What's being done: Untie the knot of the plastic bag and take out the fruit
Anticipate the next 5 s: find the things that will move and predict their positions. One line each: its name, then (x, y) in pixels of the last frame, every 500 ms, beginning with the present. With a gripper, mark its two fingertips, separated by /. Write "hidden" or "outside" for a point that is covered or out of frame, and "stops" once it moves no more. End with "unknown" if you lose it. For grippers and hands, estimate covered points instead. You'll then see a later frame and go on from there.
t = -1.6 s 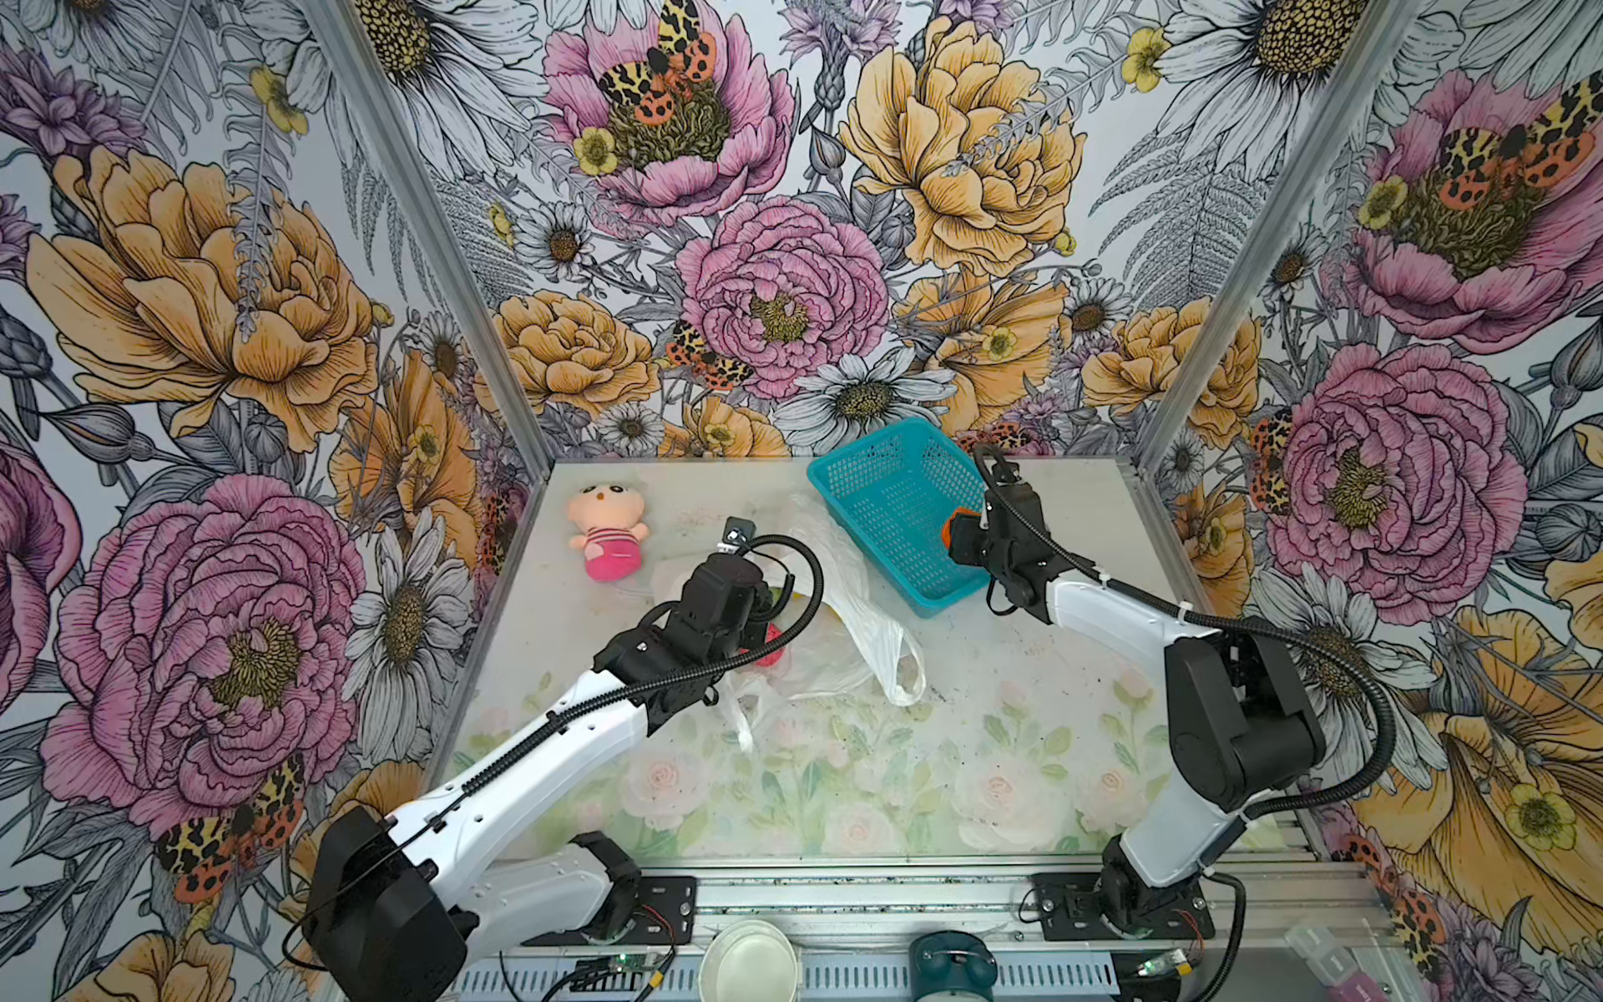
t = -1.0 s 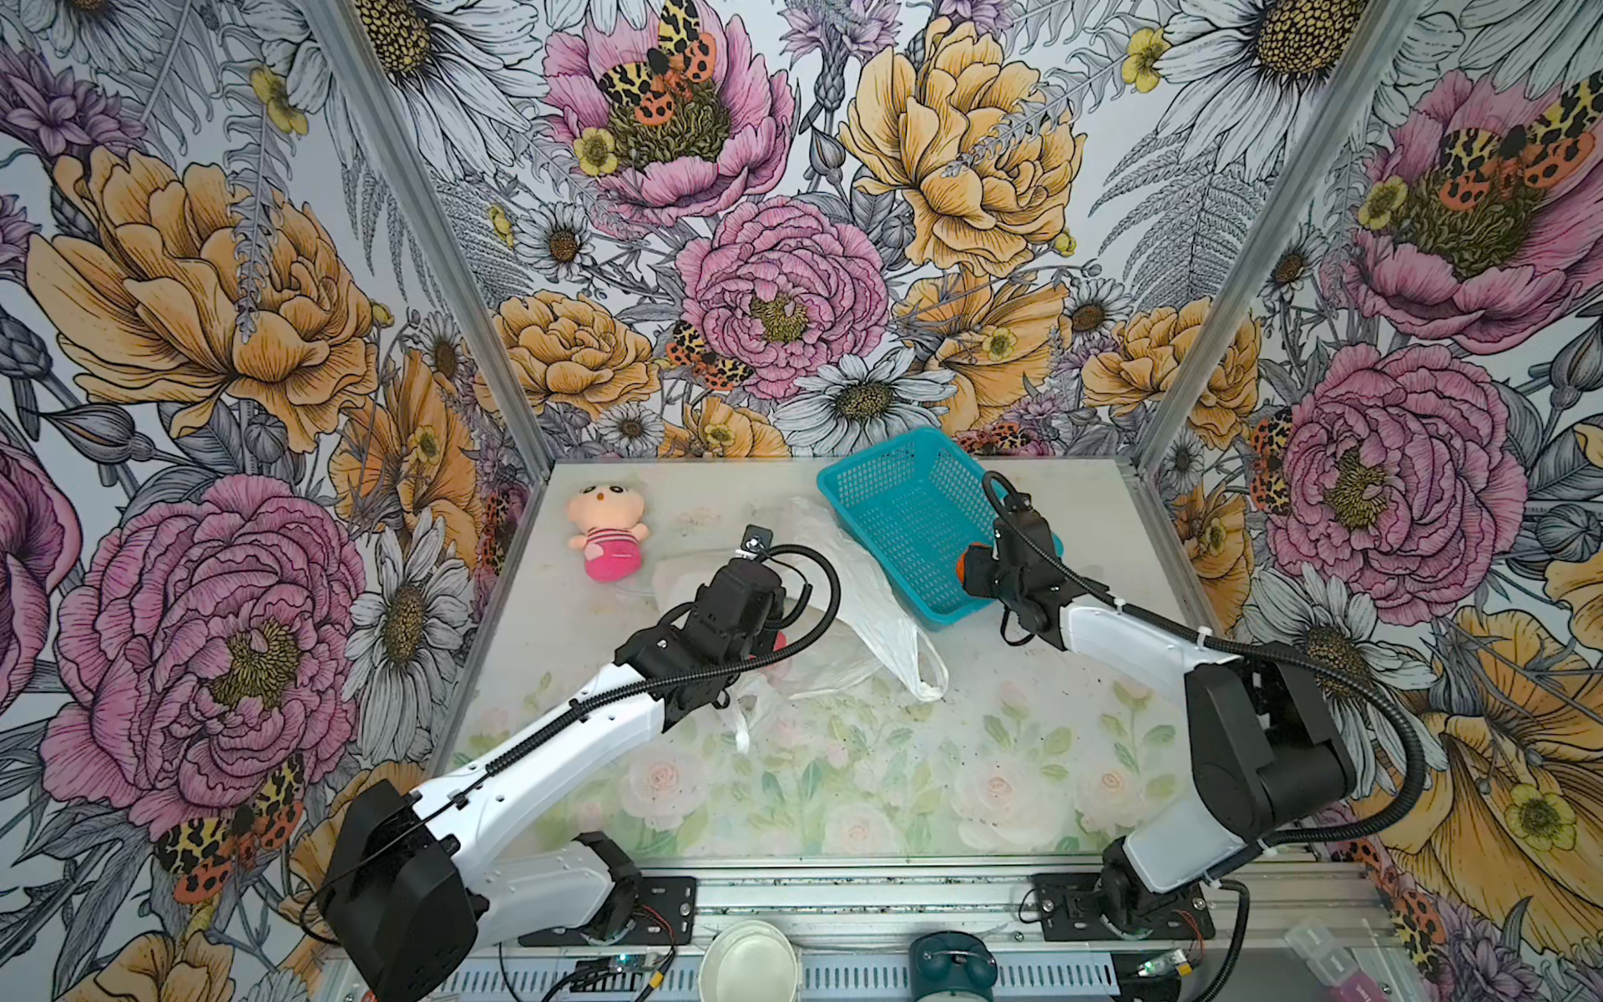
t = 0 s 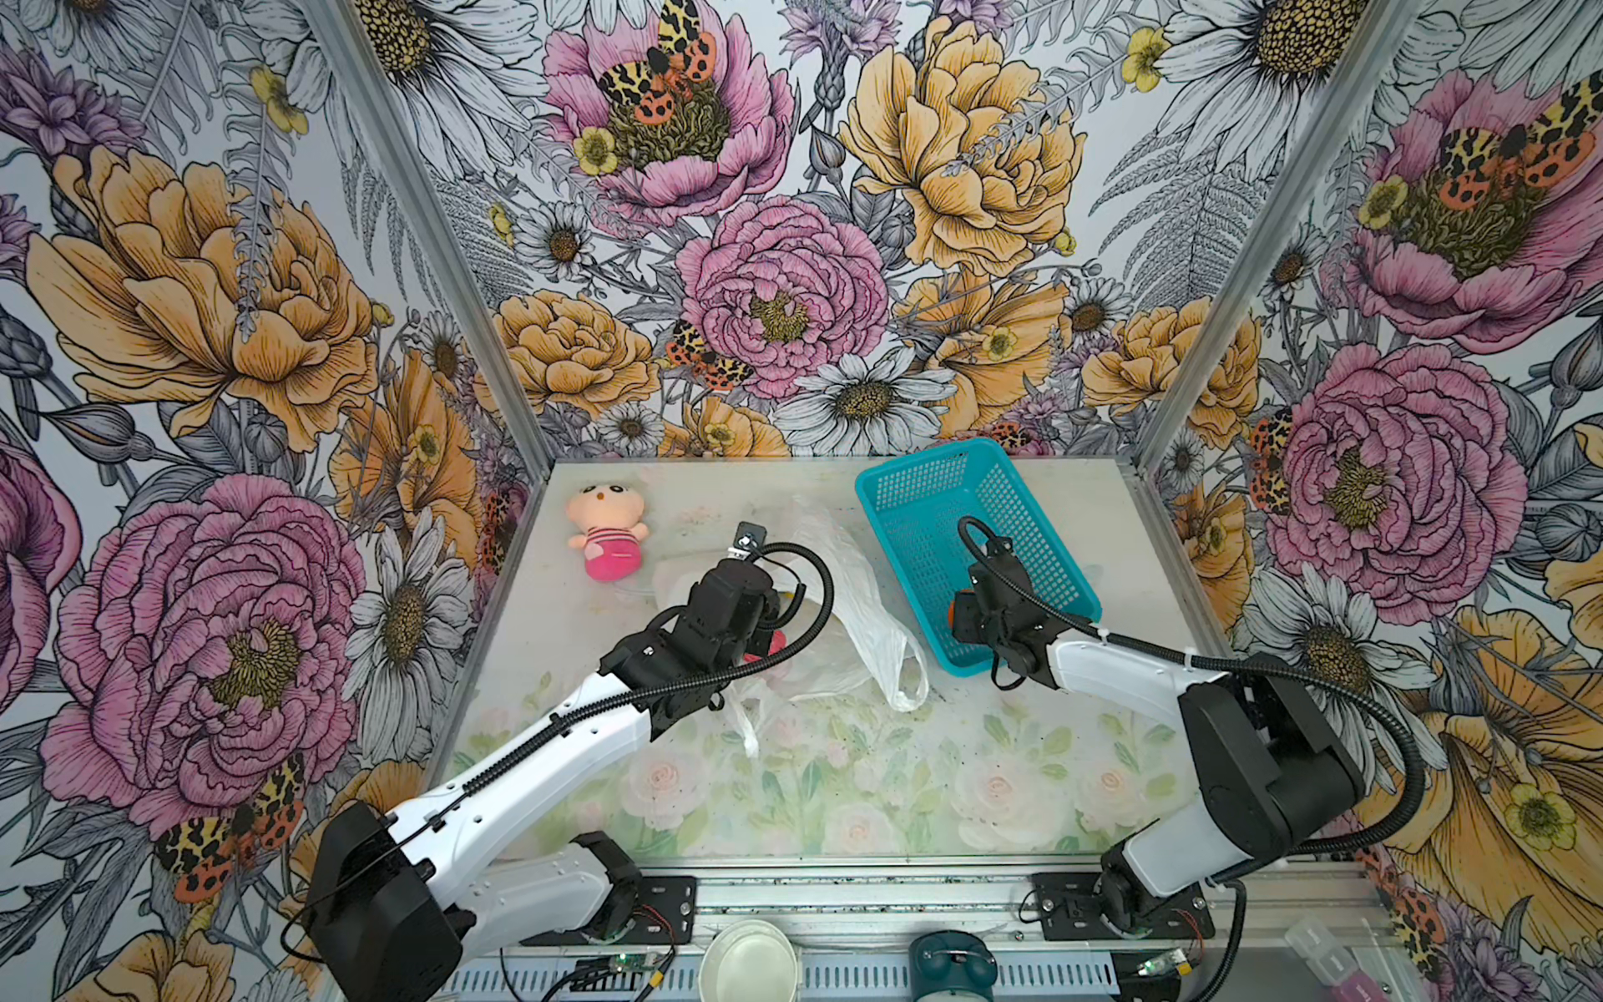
robot's right gripper: (960, 606)/(995, 609) (958, 609)/(993, 612) (960, 607)/(1011, 611) (964, 593)/(1006, 587) (831, 690)/(866, 651) (772, 704)/(802, 666) (767, 675)/(792, 651) (762, 665)/(781, 648) (807, 694)/(824, 675) (763, 677)/(784, 657) (719, 726)/(755, 682)

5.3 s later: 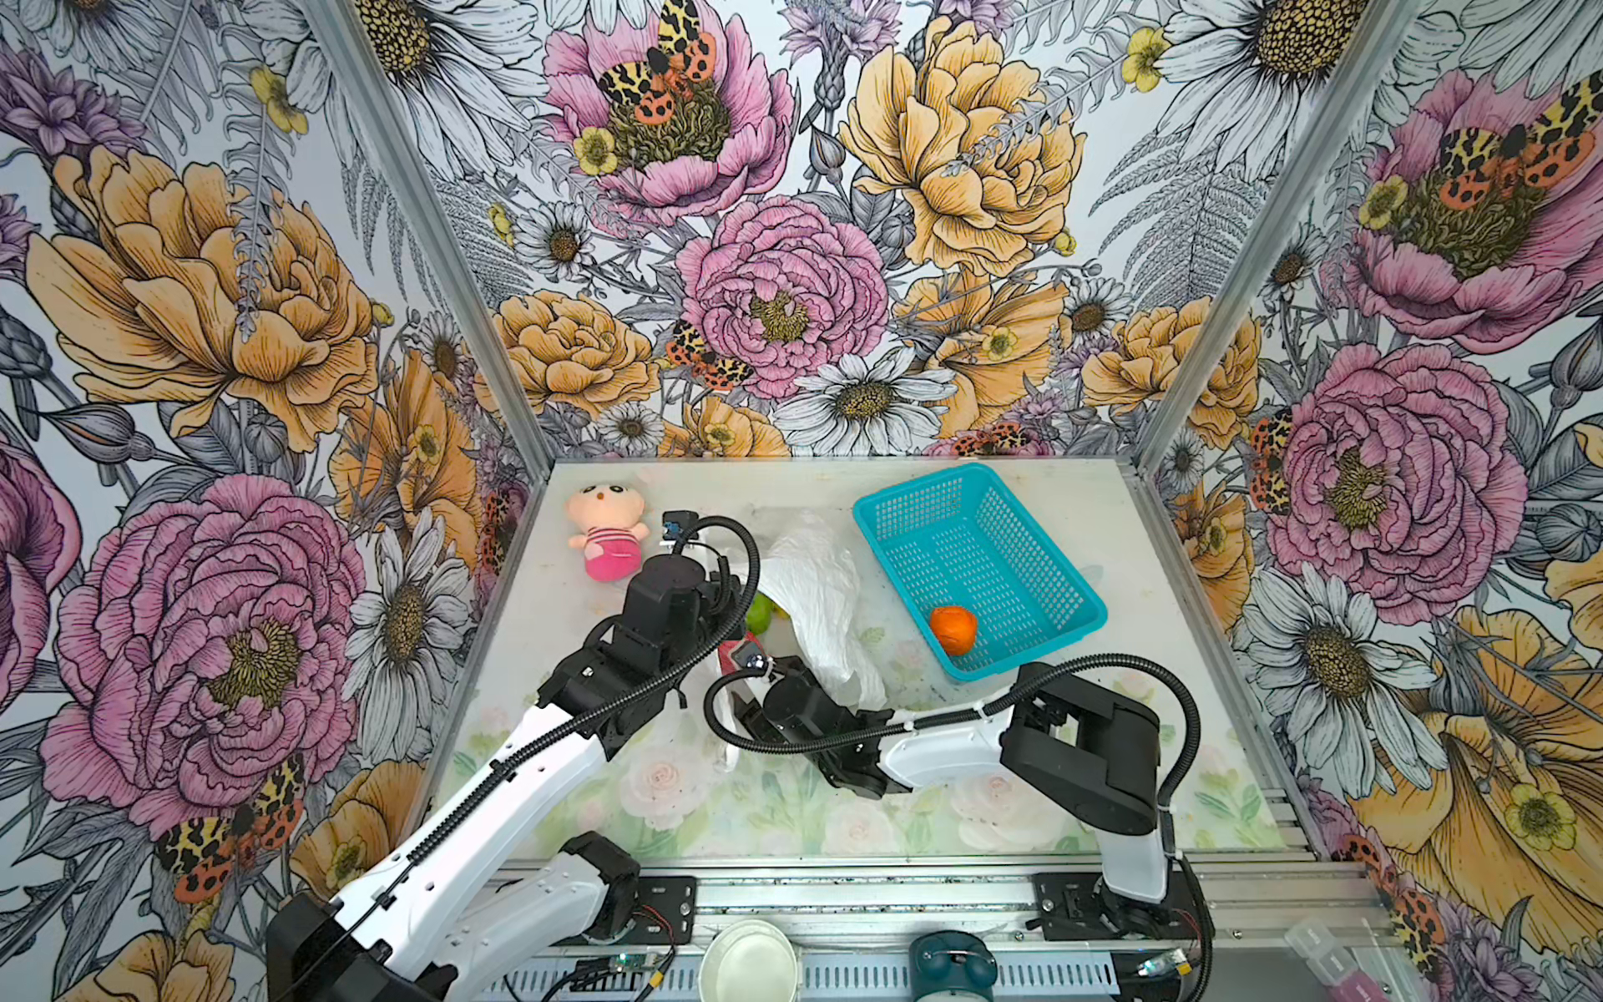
pinkish red fruit: (741, 659) (741, 661) hidden (755, 661) (775, 667) (794, 671) (884, 617) (910, 586) (910, 617) (962, 590) (1001, 545)
robot's left gripper: (728, 575)/(730, 575) (732, 576)/(734, 576) (732, 577)/(734, 577) (732, 578)/(734, 578) (720, 592)/(722, 592) (710, 598)/(712, 598) (712, 600)/(714, 600) (733, 606)/(735, 607) (729, 603)/(731, 603) (729, 610)/(731, 610) (725, 583)/(727, 583)
robot's right gripper: (738, 691)/(772, 660) (725, 667)/(773, 633) (736, 660)/(766, 640) (739, 678)/(769, 656) (762, 683)/(793, 657) (777, 692)/(806, 661) (846, 633)/(878, 603) (866, 600)/(895, 575) (880, 638)/(896, 596) (984, 594)/(1019, 572) (971, 540)/(1005, 543)

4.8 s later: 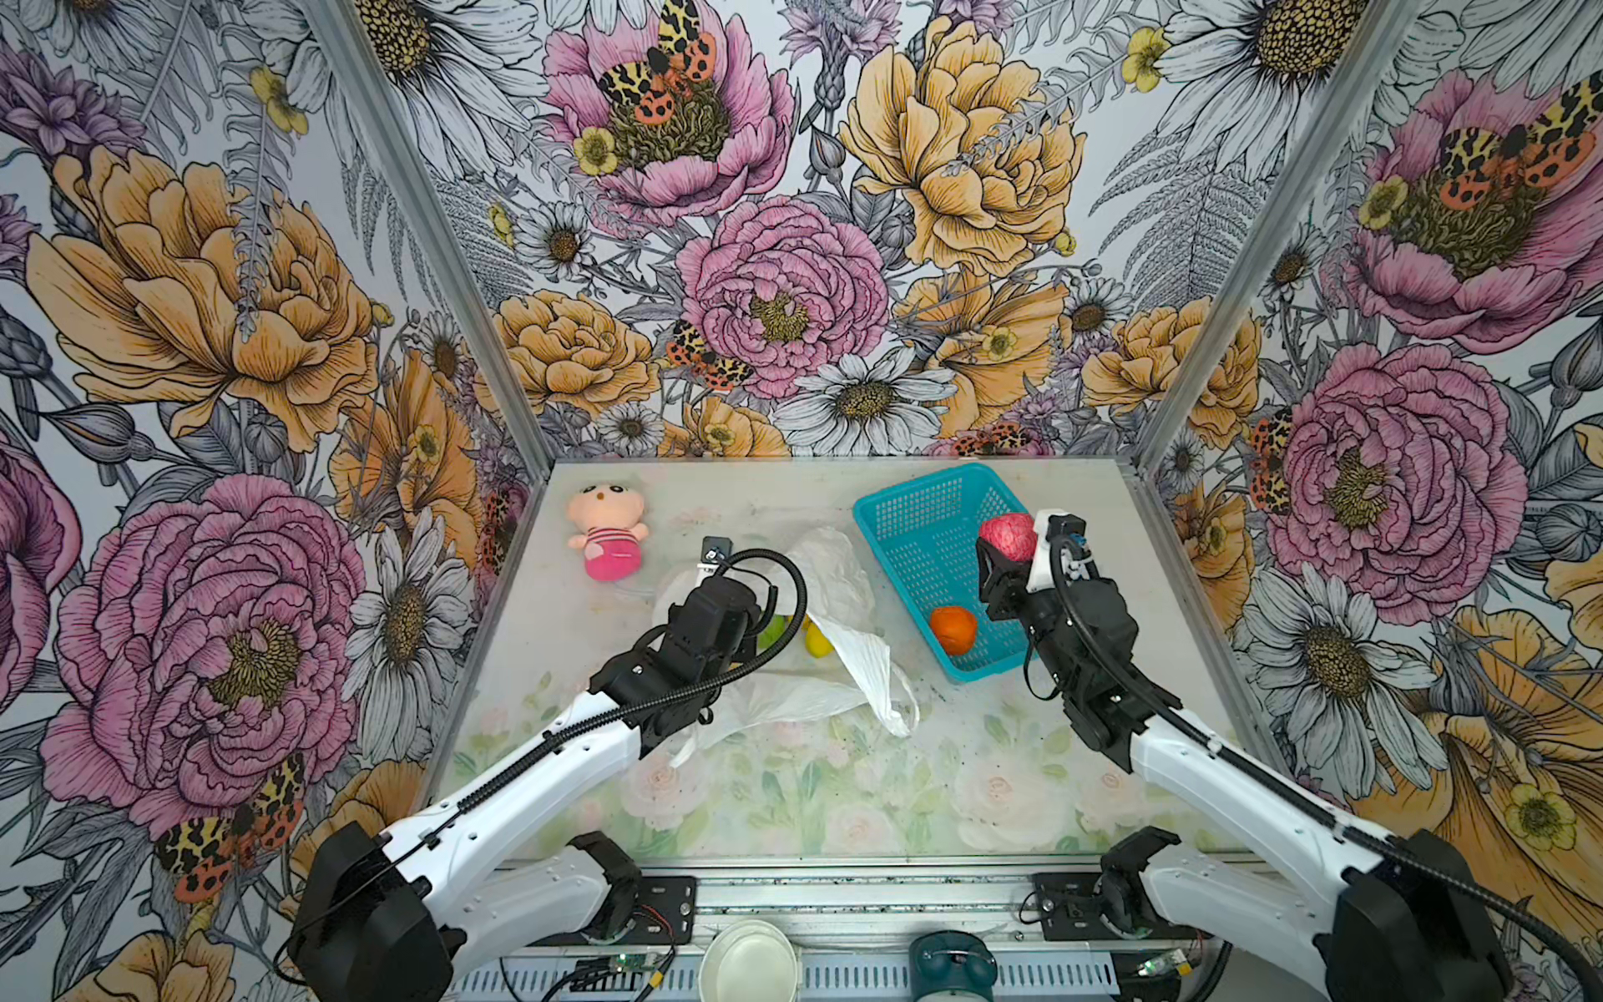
white plastic bag: (789, 639) (793, 625) (790, 610) (795, 597) (804, 595) (812, 606) (813, 612) (808, 615) (796, 607) (769, 605) (742, 620)
pinkish red fruit: (1007, 541) (991, 551) hidden hidden hidden (987, 571) stops
small yellow mango: (819, 636) (827, 628) (827, 626) (817, 628) (823, 622) (837, 619) (829, 626) hidden hidden hidden (746, 665)
robot's left gripper: (725, 600)/(727, 600) (739, 565)/(740, 565) (762, 540)/(764, 540) (780, 516)/(782, 517) (792, 512)/(794, 512) (780, 531)/(781, 531) (772, 544)/(774, 545) (775, 538)/(777, 538) (774, 537)/(776, 538) (732, 525)/(734, 526) (728, 524)/(730, 524)
robot's right gripper: (982, 542)/(1019, 540) (968, 557)/(1001, 562) (964, 555)/(1012, 566) (963, 520)/(1001, 526) (857, 633)/(882, 608) (787, 657)/(800, 639) (830, 638)/(851, 619) (755, 648)/(791, 615) (735, 624)/(767, 598) (696, 639)/(710, 602) (679, 619)/(680, 583)

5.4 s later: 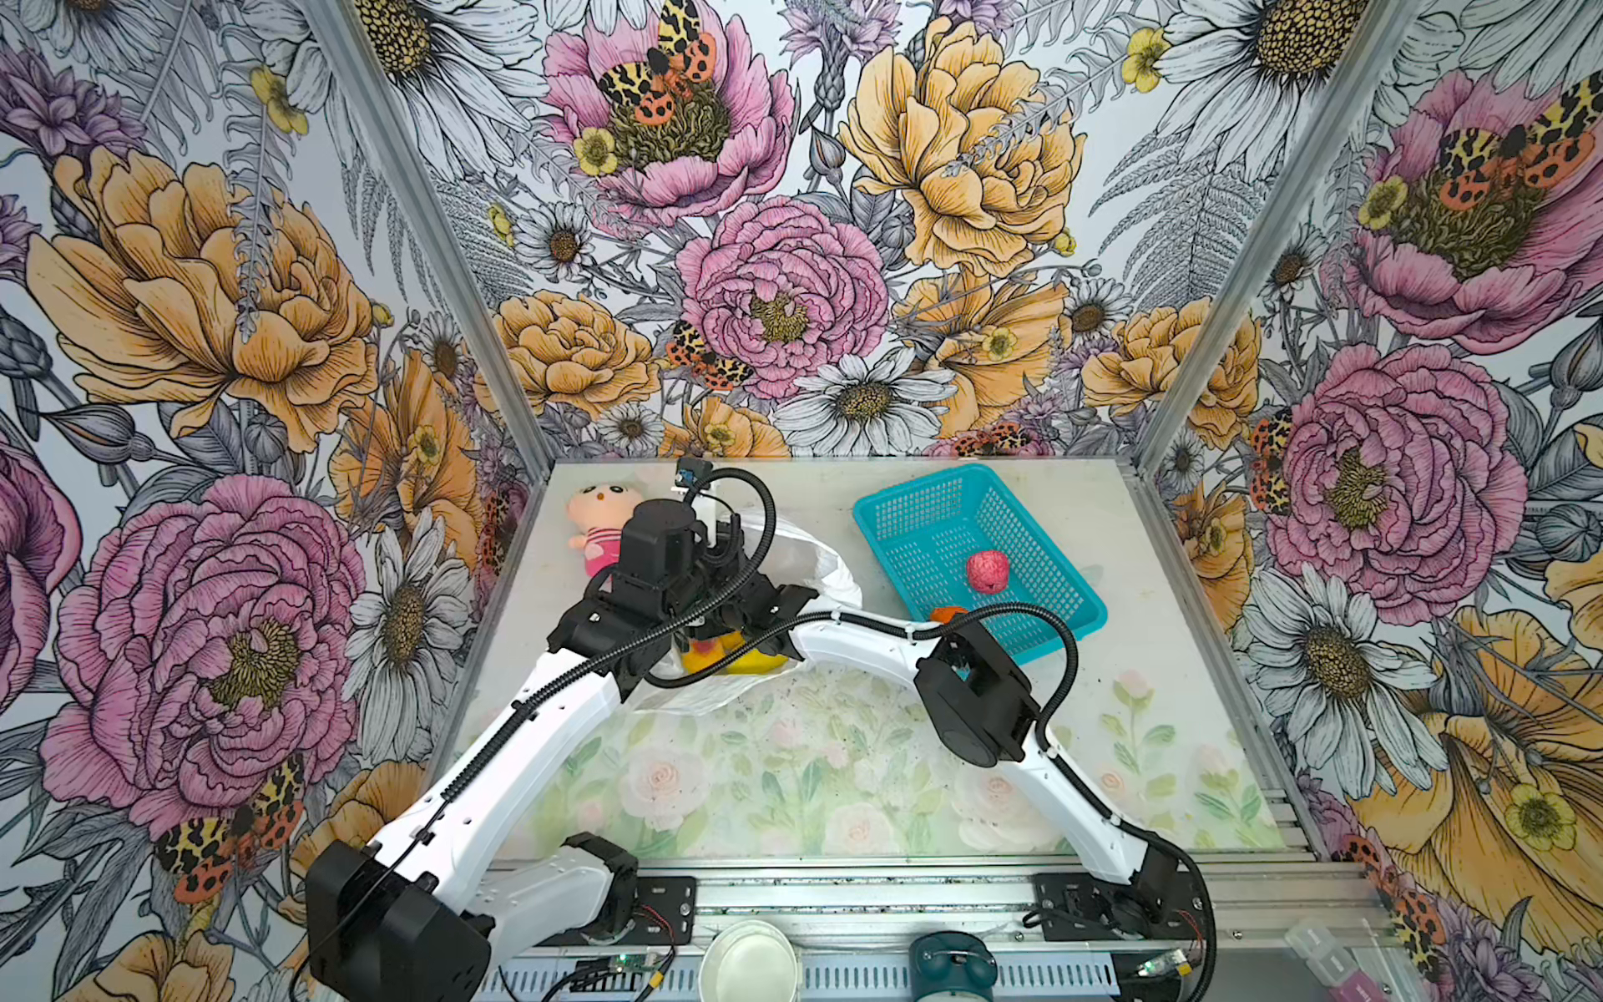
green fruit: hidden hidden hidden (756, 621) (776, 641) (744, 615) (731, 598) (802, 572) (913, 563) (942, 566) hidden
yellow peach with red blush: (699, 654) (712, 656) hidden (669, 654) (716, 691) (720, 667) hidden (754, 644) stops
small yellow mango: (754, 659) (761, 663) (756, 674) hidden (779, 696) (796, 693) hidden (806, 634) stops
oblong orange mango: hidden hidden hidden hidden (764, 676) (764, 680) (754, 653) (778, 608) (786, 597) stops
long yellow fruit: hidden hidden (724, 671) (724, 664) hidden hidden hidden (746, 601) (746, 601) (749, 601) hidden
robot's left gripper: (731, 525)/(733, 525) (733, 527)/(735, 527) (733, 527)/(735, 527) (718, 523)/(720, 523) (715, 530)/(717, 530) (724, 504)/(726, 504) (709, 459)/(711, 459) (719, 511)/(721, 511) (718, 526)/(719, 526) (738, 575)/(739, 574) (758, 582)/(759, 582)
robot's right gripper: (681, 604)/(679, 569) (681, 616)/(683, 581) (696, 634)/(704, 597) (731, 642)/(747, 602) (764, 661)/(785, 615) (735, 638)/(759, 599) (713, 605)/(735, 570) (760, 598)/(784, 565) (939, 549)/(973, 543) (920, 565)/(952, 561) (917, 563)/(962, 560)

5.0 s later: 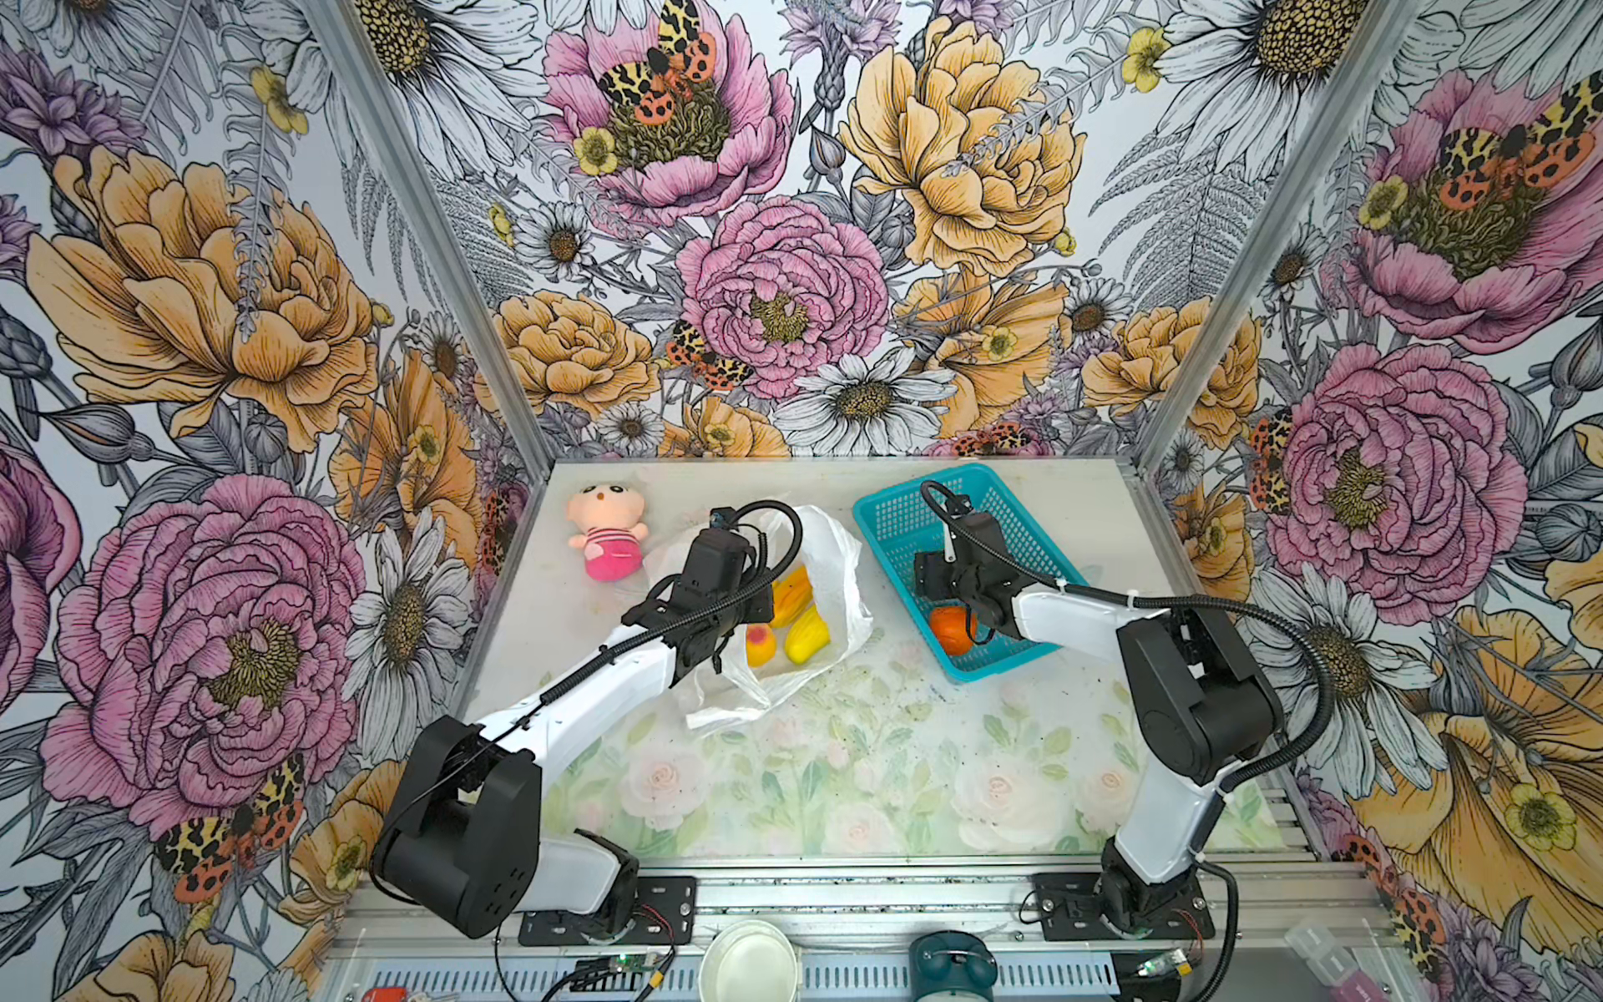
yellow peach with red blush: (756, 644) (756, 644) (755, 644) (751, 645) (751, 648) (751, 644) (760, 639) (785, 644) (835, 639) (914, 605) (962, 591)
robot's left gripper: (758, 582)/(759, 582) (757, 581)/(759, 581) (756, 580)/(758, 580) (731, 563)/(733, 563) stops
robot's right gripper: (917, 563)/(962, 560) (934, 549)/(970, 544) (787, 660)/(813, 622) (764, 657)/(783, 630) (751, 661)/(783, 617) (740, 655)/(770, 618) (760, 658)/(781, 632) (772, 661)/(793, 629) (822, 660)/(844, 624) (906, 619)/(936, 592) (983, 564)/(1014, 560)

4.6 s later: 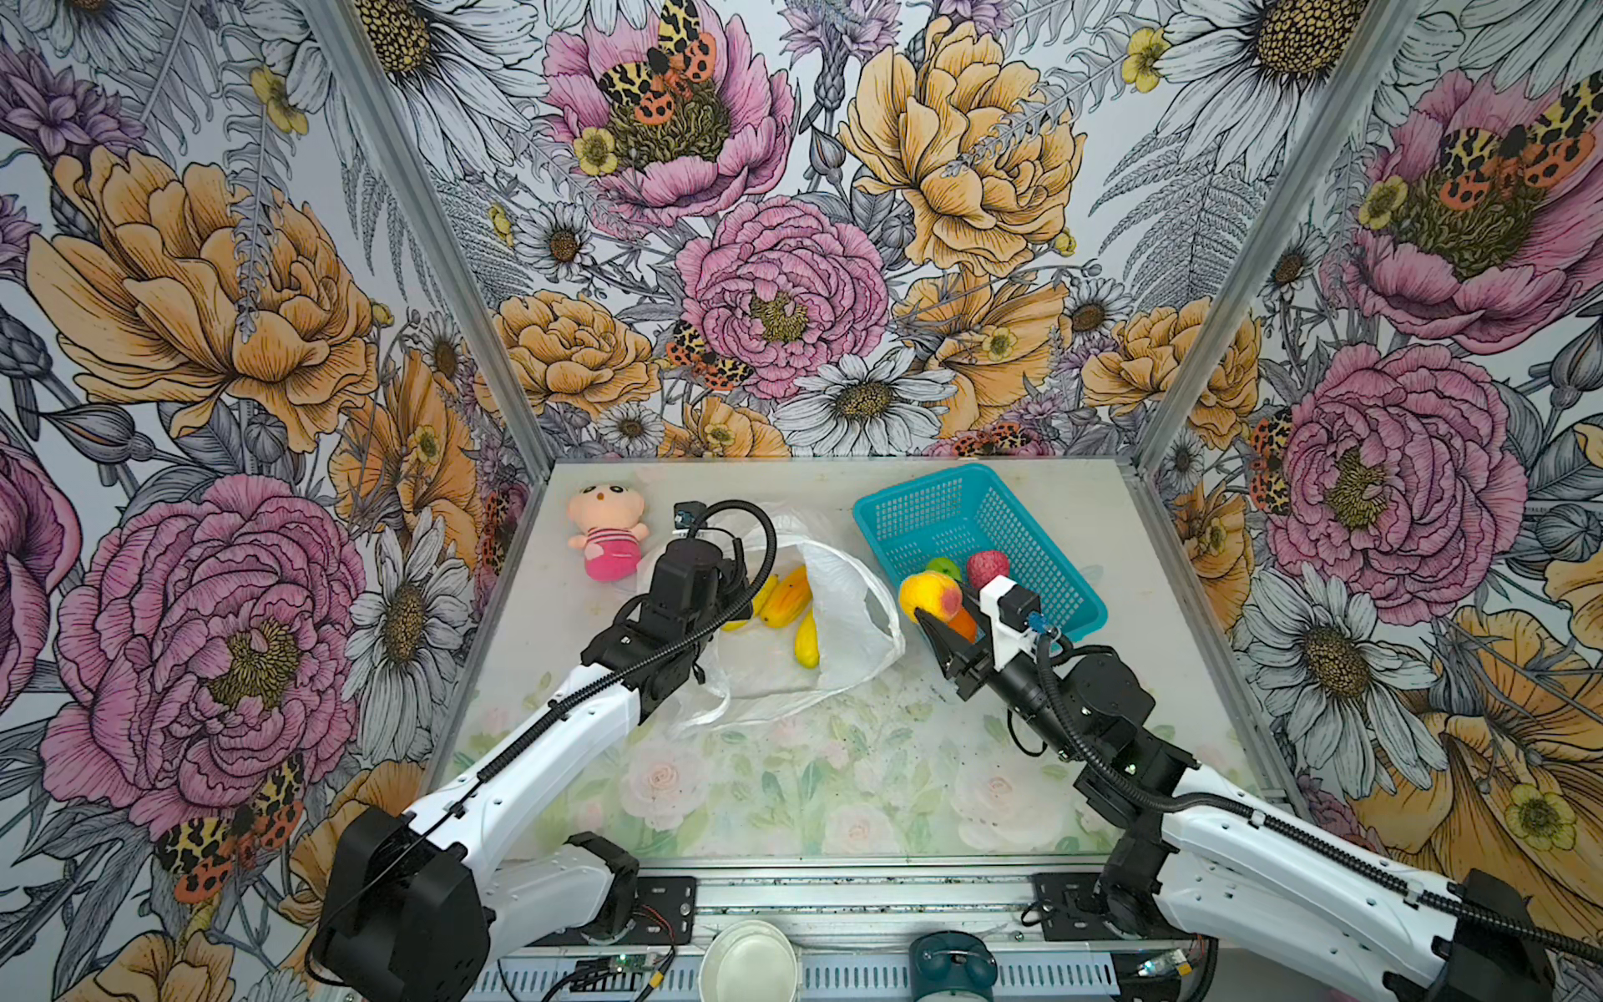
yellow peach with red blush: (929, 599) (971, 589) (1012, 579) (1013, 585) (1014, 591) (1020, 626) hidden (1007, 644) stops
robot's right gripper: (920, 607)/(950, 584) (992, 566)/(1023, 567) (1005, 574)/(1032, 584) (1011, 573)/(1037, 585) (1007, 565)/(1038, 580) (999, 566)/(1049, 589) (971, 554)/(1016, 553) (816, 659)/(849, 616) (774, 700)/(797, 671) (772, 654)/(793, 637) (801, 620)/(821, 612)

